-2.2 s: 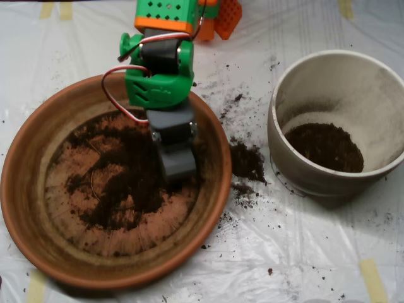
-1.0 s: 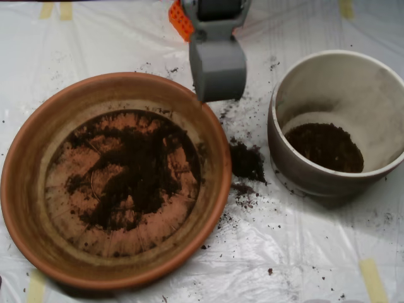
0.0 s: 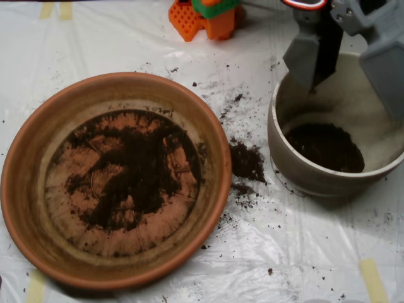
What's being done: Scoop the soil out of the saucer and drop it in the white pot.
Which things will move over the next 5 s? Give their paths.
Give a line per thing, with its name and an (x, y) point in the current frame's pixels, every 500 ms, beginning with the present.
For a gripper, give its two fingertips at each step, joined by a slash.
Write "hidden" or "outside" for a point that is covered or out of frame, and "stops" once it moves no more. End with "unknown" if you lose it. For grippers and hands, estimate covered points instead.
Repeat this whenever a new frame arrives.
grey scoop gripper: (313, 90)/(398, 120) (231, 103)/(247, 146) (163, 118)/(145, 159) (150, 130)/(131, 190) (150, 144)/(139, 230) (151, 143)/(147, 211) (149, 136)/(145, 177) (148, 143)/(146, 157) (170, 129)/(169, 134) (244, 105)/(246, 109) (301, 94)/(319, 104)

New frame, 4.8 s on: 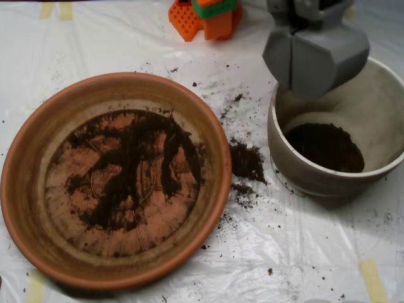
grey scoop gripper: (288, 91)/(293, 93) (300, 93)/(352, 121) (232, 89)/(250, 133) (170, 109)/(147, 151) (142, 130)/(103, 188) (131, 143)/(91, 217) (129, 145)/(105, 199) (128, 144)/(118, 168) (149, 131)/(147, 138) (214, 94)/(219, 98) (284, 97)/(291, 102)

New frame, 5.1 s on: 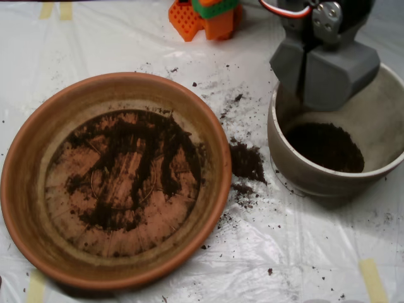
grey scoop gripper: (297, 100)/(304, 105) (300, 90)/(393, 133) (214, 79)/(225, 122) (162, 113)/(138, 164) (144, 141)/(121, 219) (144, 148)/(135, 221) (148, 134)/(143, 182) (148, 136)/(146, 159) (144, 132)/(142, 141) (194, 117)/(196, 123) (264, 81)/(285, 94)

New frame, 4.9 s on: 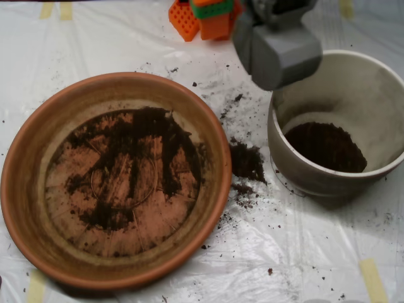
grey scoop gripper: (258, 79)/(264, 83) (285, 90)/(370, 138) (204, 73)/(247, 123) (140, 119)/(145, 169) (138, 134)/(171, 191) (138, 131)/(176, 174) (139, 130)/(174, 159) (142, 132)/(161, 148) (145, 133)/(150, 139) (187, 114)/(193, 119) (230, 96)/(235, 100)

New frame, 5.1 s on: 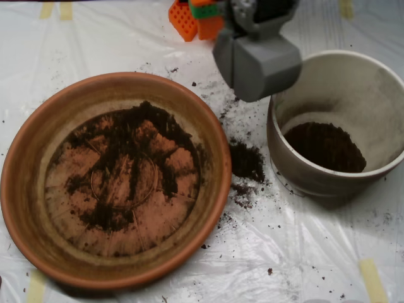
grey scoop gripper: (238, 92)/(243, 96) (206, 96)/(188, 119) (174, 100)/(132, 143) (149, 111)/(97, 171) (133, 133)/(92, 206) (120, 147)/(88, 228) (111, 153)/(84, 228) (111, 150)/(87, 213) (117, 141)/(96, 187) (124, 131)/(104, 161) (134, 146)/(129, 153)

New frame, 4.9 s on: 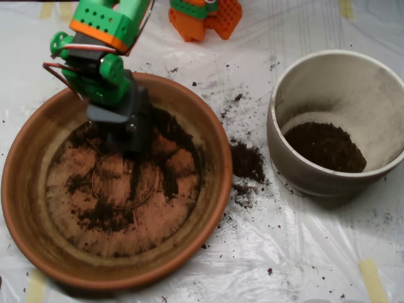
grey scoop gripper: (131, 147)/(126, 153) (143, 144)/(140, 150) (190, 128)/(191, 134) (266, 107)/(270, 111) (302, 100)/(379, 138) (239, 92)/(282, 143) (170, 95)/(153, 147) (150, 121)/(124, 171) (148, 134)/(130, 180) (153, 140)/(143, 173) (159, 143)/(157, 162)

